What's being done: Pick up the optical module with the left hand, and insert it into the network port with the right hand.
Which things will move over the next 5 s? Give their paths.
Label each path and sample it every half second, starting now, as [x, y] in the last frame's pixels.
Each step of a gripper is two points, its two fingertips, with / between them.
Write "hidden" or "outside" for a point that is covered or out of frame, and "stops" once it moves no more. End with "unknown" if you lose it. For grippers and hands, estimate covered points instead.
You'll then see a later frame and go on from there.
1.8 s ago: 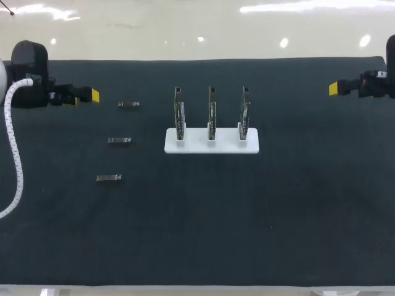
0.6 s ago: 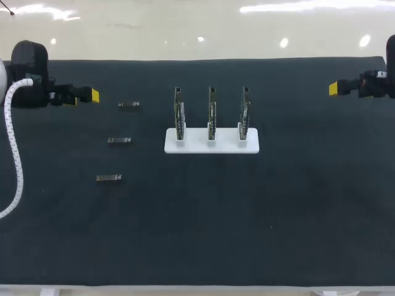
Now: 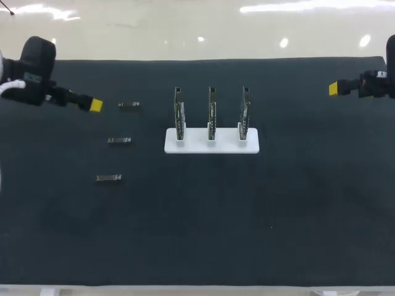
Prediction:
robot's left gripper: [78, 100]/[101, 109] [64, 116]/[72, 138] [64, 114]/[62, 140] [64, 114]/[62, 139] [64, 114]/[62, 139] [64, 114]/[62, 139] [64, 114]/[62, 139] [64, 114]/[62, 139] [64, 115]/[61, 141] [72, 131]/[65, 158] [93, 147]/[89, 174]
robot's right gripper: [333, 93]/[360, 95] [333, 93]/[360, 95] [333, 93]/[360, 95] [330, 92]/[357, 92] [281, 88]/[303, 74] [267, 87]/[276, 59] [275, 89]/[275, 58] stops

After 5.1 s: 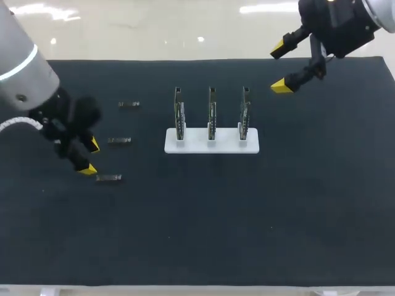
small metal optical module: [109, 178] [109, 178] [109, 178] [109, 178] [109, 177] [110, 176] [99, 137] [88, 98] [67, 62] [64, 62] [78, 63]
robot's left gripper: [95, 148]/[91, 175] [96, 156]/[93, 184] [99, 160]/[96, 190] [100, 161]/[97, 191] [102, 166]/[99, 192] [102, 173]/[101, 186] [102, 152]/[101, 164] [92, 105]/[88, 117] [70, 66]/[64, 78] [68, 66]/[62, 78] [75, 60]/[69, 73]

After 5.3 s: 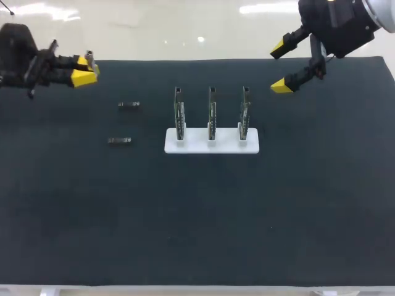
small metal optical module: [93, 64] [138, 61] [177, 65] [194, 67] stops
robot's left gripper: [99, 66]/[94, 79] [144, 62]/[141, 76] [181, 65]/[180, 79] [199, 68]/[199, 81] stops
robot's right gripper: [275, 88]/[275, 57] [275, 88]/[275, 57] [275, 88]/[275, 57] [275, 88]/[275, 57] [275, 88]/[275, 57] [271, 90]/[271, 60] [237, 68]/[238, 40] [208, 68]/[216, 41] [193, 72]/[202, 42] [190, 73]/[198, 44] [192, 65]/[196, 51]

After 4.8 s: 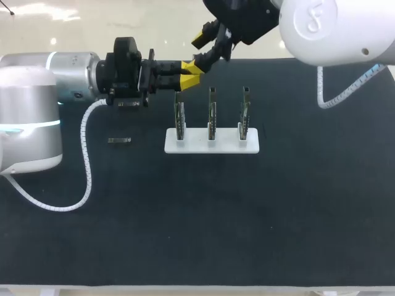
small metal optical module: [196, 67] [196, 68] [195, 69] [195, 69] [195, 69] [194, 70] [193, 67] [189, 66] [187, 67] [178, 70] [176, 73]
robot's left gripper: [199, 68]/[198, 81] [199, 67]/[198, 81] [199, 61]/[198, 88] [194, 61]/[191, 89] [164, 58]/[161, 86] [130, 53]/[126, 81] [109, 52]/[100, 79] stops
robot's right gripper: [191, 70]/[197, 46] [193, 62]/[194, 57] [192, 63]/[193, 58] [191, 64]/[193, 59] [191, 65]/[192, 60] [192, 65]/[193, 60] [189, 62]/[190, 58] [187, 61]/[188, 56] [187, 60]/[188, 56] [175, 64]/[176, 60] [172, 69]/[173, 65]

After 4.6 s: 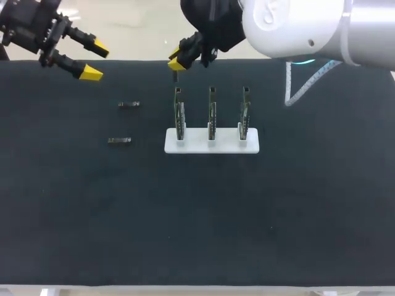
small metal optical module: [175, 71] [176, 73] [176, 76] [177, 78] [177, 80] [177, 81] [178, 81] [178, 82] [178, 83] stops
robot's right gripper: [172, 66]/[173, 61] [172, 70]/[173, 65] [173, 71]/[174, 67] [175, 74]/[176, 69] [174, 75]/[175, 71] [175, 76]/[176, 72] [176, 76]/[177, 72] [176, 76]/[177, 72] [176, 78]/[177, 73] [174, 78]/[176, 71] [171, 81]/[174, 63]

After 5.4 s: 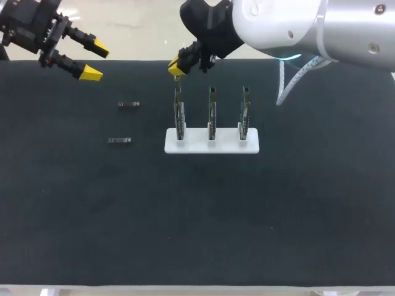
small metal optical module: [178, 86] [178, 88] [178, 90] [178, 93] stops
robot's right gripper: [172, 72]/[173, 70] [173, 74]/[173, 74] [174, 77]/[174, 76] [174, 80]/[174, 80] [174, 83]/[174, 83] [174, 84]/[174, 84] [173, 79]/[173, 79] [189, 63]/[189, 63] [229, 51]/[229, 51] [251, 48]/[251, 47] [253, 58]/[249, 38]

